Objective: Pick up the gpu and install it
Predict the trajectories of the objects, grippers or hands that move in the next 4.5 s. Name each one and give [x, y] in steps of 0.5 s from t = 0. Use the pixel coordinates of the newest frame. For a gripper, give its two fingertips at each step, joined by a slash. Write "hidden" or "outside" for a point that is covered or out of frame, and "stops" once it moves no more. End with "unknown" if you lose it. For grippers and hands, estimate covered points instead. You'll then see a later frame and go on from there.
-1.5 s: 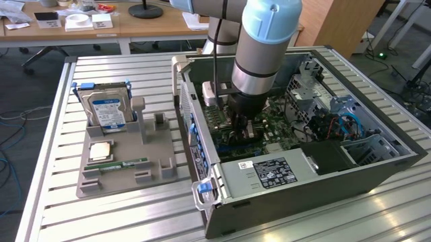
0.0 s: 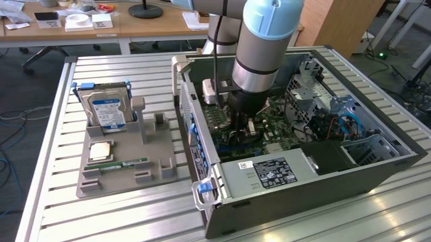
gripper: [232, 128]/[236, 142] [233, 126]/[237, 140] [234, 123]/[238, 137] [234, 120]/[239, 134] [235, 117]/[240, 131] [236, 114]/[241, 129] [237, 113]/[241, 127] stops

